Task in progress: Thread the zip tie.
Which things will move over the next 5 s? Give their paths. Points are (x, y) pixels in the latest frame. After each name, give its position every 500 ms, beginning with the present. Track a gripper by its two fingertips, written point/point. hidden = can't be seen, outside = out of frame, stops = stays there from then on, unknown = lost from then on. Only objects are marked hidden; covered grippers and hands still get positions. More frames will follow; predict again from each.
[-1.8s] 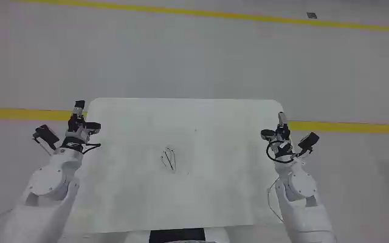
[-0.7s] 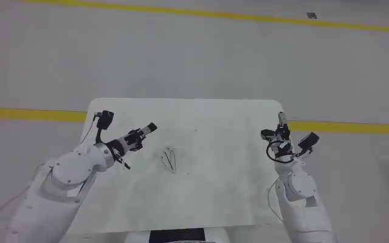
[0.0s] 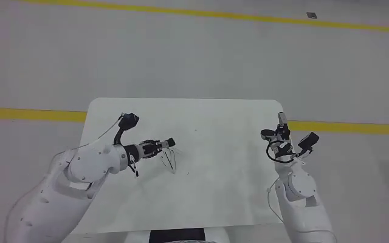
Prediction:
left gripper: (174, 142)/(160, 149) (174, 148)/(163, 153) (177, 156)/(168, 158) (178, 160)/(169, 160) (183, 163)/(174, 163) (187, 165)/(177, 165) (183, 163)/(175, 163) (183, 161)/(175, 161) (183, 161)/(175, 161) (184, 162)/(176, 161) (177, 162)/(173, 161)

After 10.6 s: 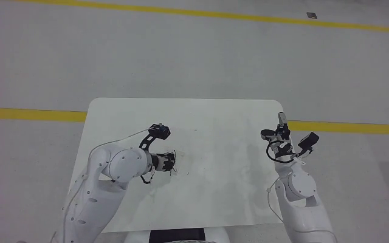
black zip tie: (173, 163) (166, 168) (158, 172) (154, 165) (156, 159) (157, 156) stops
left gripper: (174, 162)/(173, 162) (166, 168)/(166, 166) (158, 173)/(159, 171) (153, 164)/(155, 163) (155, 157)/(157, 157) (156, 154)/(157, 154) stops
right gripper: (281, 112)/(262, 134) (281, 112)/(262, 134) (281, 112)/(262, 134) (281, 112)/(262, 134) (281, 112)/(262, 134) (281, 112)/(262, 134) (281, 112)/(262, 134) (281, 112)/(262, 134) (255, 111)/(241, 132) (229, 110)/(220, 131) (213, 121)/(207, 141)

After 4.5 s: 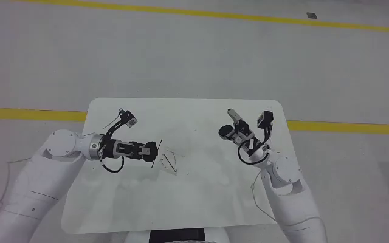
right gripper: (229, 110)/(220, 131) (213, 121)/(207, 141) (196, 125)/(189, 146) (190, 124)/(182, 145) (187, 120)/(179, 143) (183, 120)/(176, 143) (177, 126)/(174, 143) (173, 133)/(171, 143) (170, 135)/(169, 143) stops

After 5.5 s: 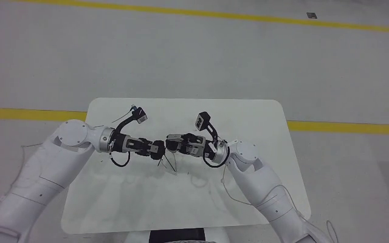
black zip tie: (163, 152) (164, 152) (164, 152) (167, 150) (176, 137) (176, 127) (175, 122) (171, 124) stops
left gripper: (163, 150)/(165, 151) (163, 150)/(165, 151) (163, 150)/(165, 151) (163, 150)/(165, 151) (161, 148)/(160, 154) (158, 127)/(161, 139) (158, 115)/(163, 130) (162, 114)/(167, 130) (166, 114)/(171, 129) (168, 115)/(172, 128) (171, 119)/(173, 126)
right gripper: (167, 137)/(166, 143) (168, 137)/(167, 142) (170, 138)/(169, 140) (171, 137)/(170, 139) (182, 125)/(181, 128) (185, 118)/(183, 122) (186, 114)/(183, 119) (182, 117)/(179, 122) (179, 118)/(175, 124) (180, 118)/(176, 123) (182, 118)/(179, 124)

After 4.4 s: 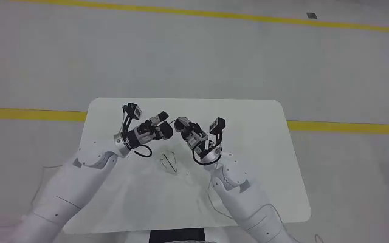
black zip tie: (167, 125) (170, 124) (168, 125) (167, 126) (165, 127) (161, 131) (151, 140) (148, 143) (151, 143) stops
left gripper: (167, 114)/(172, 129) (171, 119)/(173, 126) (171, 121)/(173, 126) (172, 123)/(174, 127) (170, 123)/(172, 127) (165, 128)/(167, 131) (155, 137)/(157, 139) (151, 140)/(153, 143) stops
right gripper: (179, 118)/(175, 123) (182, 118)/(179, 123) (181, 120)/(178, 125) (180, 121)/(177, 127) (181, 120)/(177, 128) (184, 117)/(176, 136) (182, 121)/(171, 146) (176, 127)/(167, 148) (169, 133)/(164, 147) (166, 137)/(164, 146) (165, 142)/(164, 146)

